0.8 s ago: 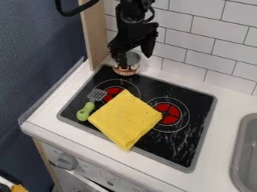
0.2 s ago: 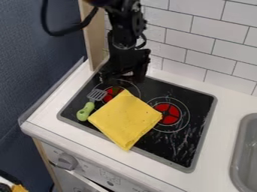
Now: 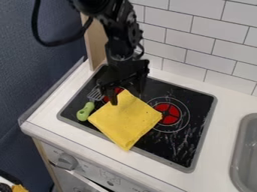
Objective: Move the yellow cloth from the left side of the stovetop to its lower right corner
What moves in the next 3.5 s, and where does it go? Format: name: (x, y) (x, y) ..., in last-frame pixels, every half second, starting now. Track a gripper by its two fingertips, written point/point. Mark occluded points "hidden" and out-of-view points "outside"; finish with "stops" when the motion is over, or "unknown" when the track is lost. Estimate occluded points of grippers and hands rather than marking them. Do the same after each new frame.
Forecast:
yellow cloth: (125, 119) (126, 117) (128, 113) (150, 102) (167, 97) (181, 118) (180, 138) (175, 145)
black robot gripper: (114, 105)/(140, 94) (115, 111)/(139, 102) (118, 112)/(141, 104) (139, 103)/(162, 95) (157, 98)/(179, 92) (170, 117)/(196, 111) (167, 137)/(195, 131) (162, 143)/(190, 136)

